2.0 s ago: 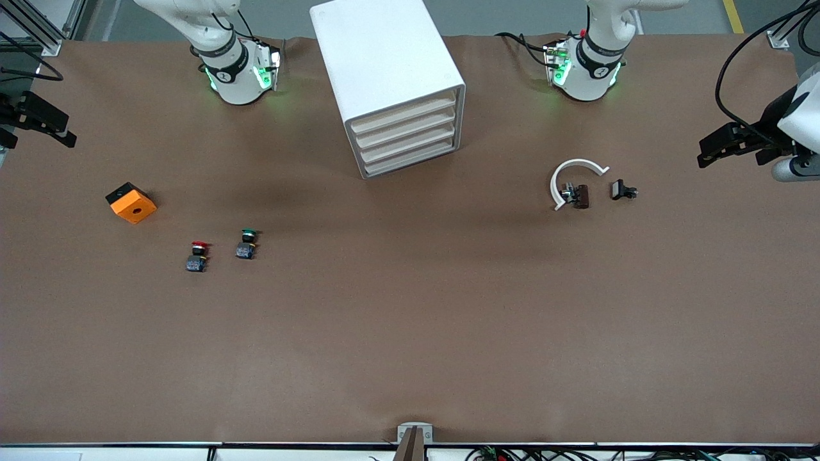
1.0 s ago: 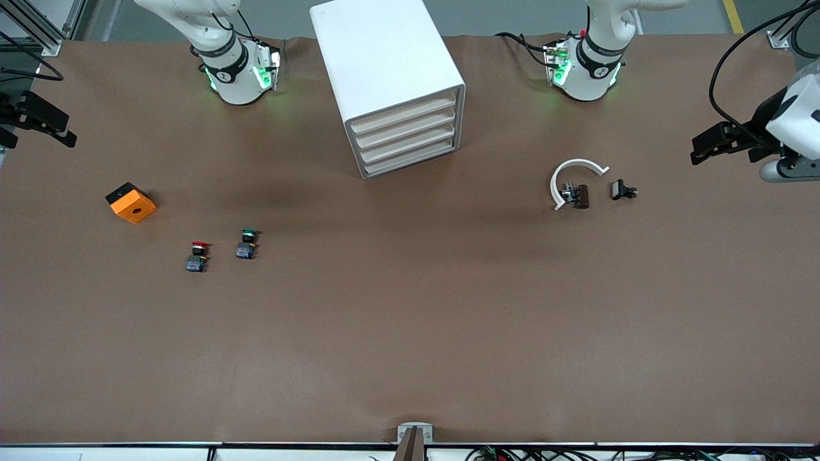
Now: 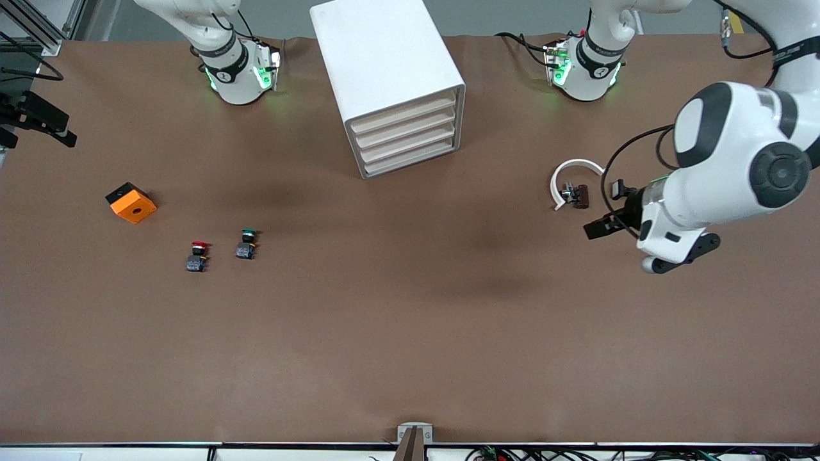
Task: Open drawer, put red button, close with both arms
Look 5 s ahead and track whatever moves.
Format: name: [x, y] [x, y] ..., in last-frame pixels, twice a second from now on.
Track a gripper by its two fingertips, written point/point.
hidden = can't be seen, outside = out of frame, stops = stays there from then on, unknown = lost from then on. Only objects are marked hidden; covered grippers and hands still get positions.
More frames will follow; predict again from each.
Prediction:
robot's left gripper: [587, 230]/[624, 213] [551, 244]/[581, 218] [512, 239]/[533, 205] [495, 211]/[504, 173] [489, 171]/[498, 138] [483, 168]/[492, 138] [475, 163]/[482, 136] [460, 160]/[465, 139] [449, 154]/[450, 136] [442, 146]/[442, 134] [433, 136]/[433, 125]
robot's right gripper: [18, 143]/[73, 143] [18, 143]/[73, 143] [18, 143]/[73, 143] [18, 143]/[73, 143] [18, 143]/[73, 142] [18, 143]/[73, 142] [20, 142]/[74, 141] [26, 150]/[79, 150] [25, 164]/[77, 164] [27, 182]/[74, 185] [70, 216]/[110, 219]

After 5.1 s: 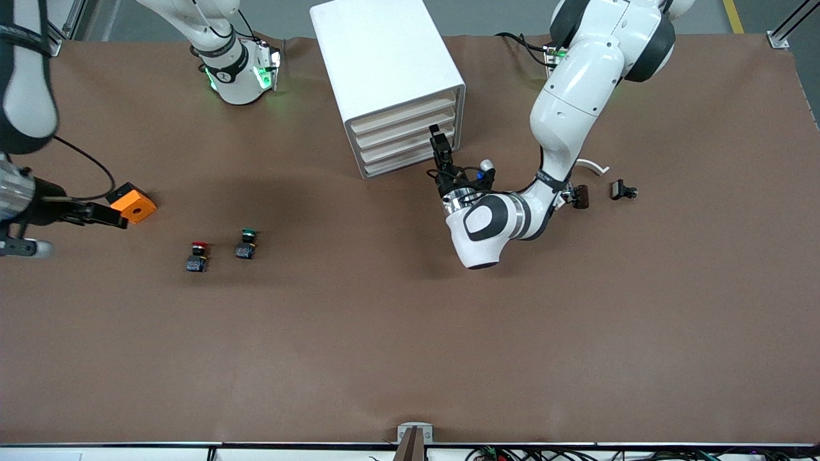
red push button: [197, 257] [197, 257] [197, 257] [197, 257] [197, 257] [197, 257] [200, 256] [199, 254] [207, 242] [259, 215] [325, 180]
white cabinet drawer: [404, 123] [404, 123] [404, 123] [404, 125] [406, 129] [408, 133] [411, 138] [412, 141] stops
robot's left gripper: [432, 136]/[432, 124] [427, 128]/[426, 118] [424, 121]/[424, 118] [424, 122]/[424, 119] [429, 131]/[428, 128] [435, 141]/[434, 138] [439, 149]/[439, 146] [442, 154]/[442, 151] [446, 159]/[446, 156] [449, 162]/[448, 159] [462, 166]/[461, 158]
robot's right gripper: [85, 221]/[124, 224] [133, 245]/[169, 249] [154, 256]/[187, 259] [175, 261]/[206, 264] [175, 261]/[206, 264] [184, 260]/[204, 262] [193, 260]/[206, 262] [191, 259]/[204, 262] [197, 244]/[211, 251] [250, 216]/[263, 229] [316, 177]/[326, 192]

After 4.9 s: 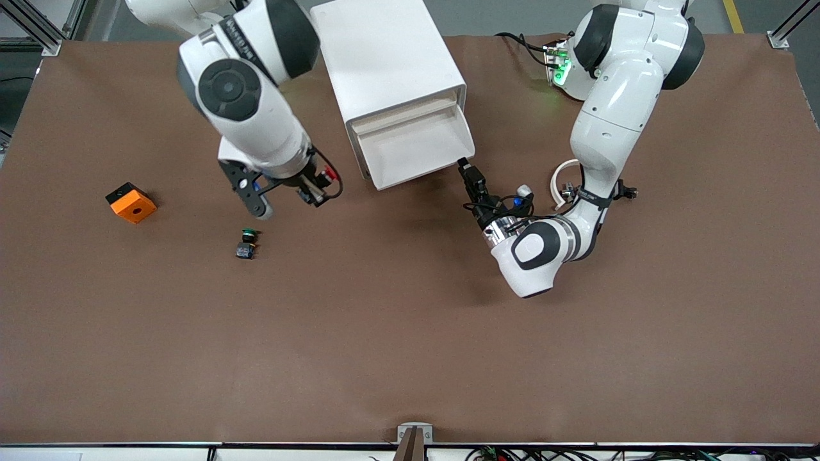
red push button: [319, 184] [365, 151] [401, 134] [426, 135] [438, 140] stops
robot's left gripper: [461, 165]/[460, 158] [464, 174]/[463, 158] [463, 171]/[466, 152] [476, 165]/[487, 139] [490, 169]/[514, 139] [499, 189]/[534, 162] [475, 217]/[512, 193] [471, 222]/[511, 203] [475, 224]/[516, 206] [471, 231]/[511, 215] [455, 241]/[495, 227]
robot's right gripper: [310, 182]/[320, 196] [355, 146]/[363, 162] [392, 128]/[396, 144] [419, 130]/[422, 145] [431, 133]/[433, 148] [435, 136]/[437, 150] [435, 137]/[437, 151] [435, 131]/[439, 161] [417, 142]/[428, 177] [370, 168]/[394, 199] [270, 218]/[308, 237]

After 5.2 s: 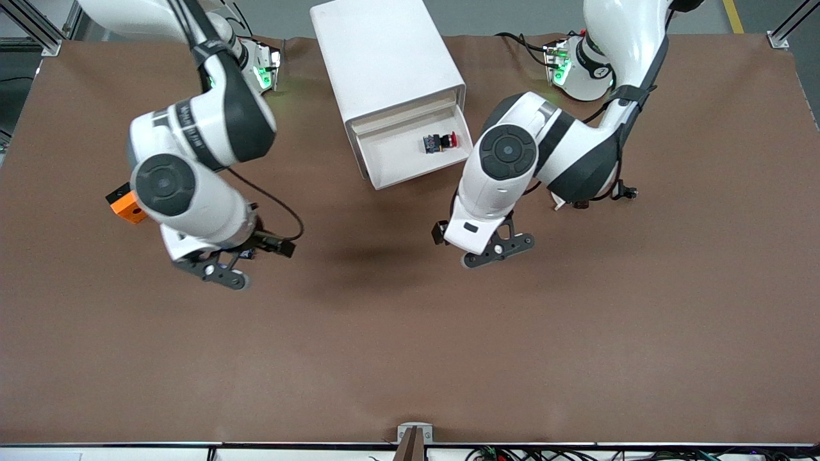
white cabinet drawer: [414, 145] [414, 145] [414, 145] [414, 145] [414, 145] [414, 145] [414, 145] [413, 143] [411, 138] [408, 131] [406, 126]
robot's left gripper: [447, 240]/[486, 227] [430, 230]/[468, 220] [412, 220]/[449, 212] [406, 208]/[441, 200] [394, 191]/[429, 184] [393, 188]/[428, 180] [395, 188]/[429, 180] [392, 184]/[426, 175] [388, 175]/[421, 166] [386, 166]/[419, 155] [381, 156]/[413, 145]
robot's right gripper: [244, 236]/[284, 250] [193, 280]/[234, 285] [154, 287]/[195, 292] [106, 266]/[154, 265] [69, 248]/[117, 253] [91, 242]/[136, 249] [52, 220]/[102, 219] [75, 219]/[124, 216] [86, 205]/[133, 201] [40, 170]/[84, 170] [42, 174]/[86, 173]

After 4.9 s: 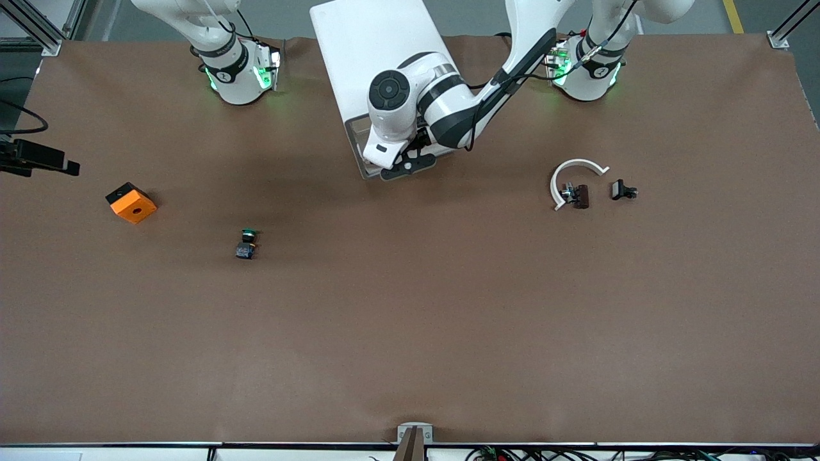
robot's left gripper: [383, 160]/[415, 149] [378, 150]/[410, 139] [377, 149]/[409, 138] [380, 160]/[412, 148] [399, 186]/[431, 173] [431, 217]/[465, 206] [500, 240]/[537, 229] [608, 248]/[650, 244] [696, 229]/[740, 229] [686, 198]/[734, 200] [685, 194]/[734, 194]
robot's right gripper: [33, 171]/[77, 170] [49, 172]/[93, 169] outside/[27, 191] outside/[36, 192] [4, 168]/[56, 160] [22, 167]/[75, 156] [29, 158]/[86, 146] [14, 151]/[72, 142] [9, 150]/[69, 140] [15, 151]/[74, 140] outside/[50, 126]

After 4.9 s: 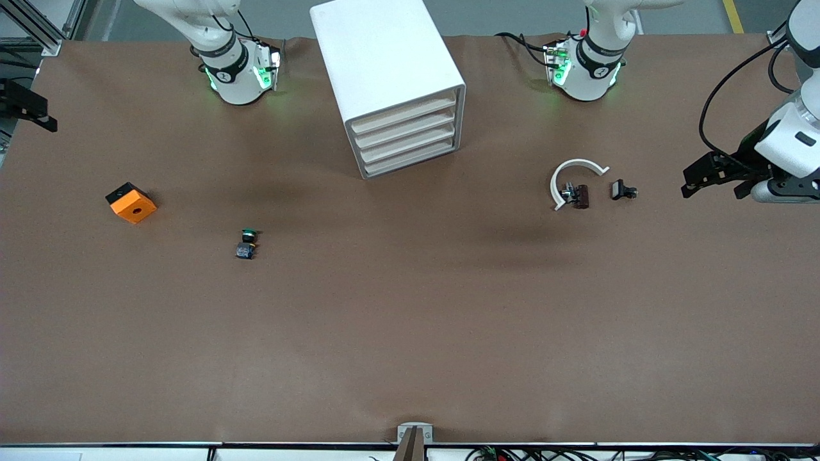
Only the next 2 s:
robot's left gripper: [685, 194]/[734, 195] [696, 185]/[746, 186] [709, 160]/[763, 161] [713, 145]/[768, 147] [713, 147]/[767, 148]

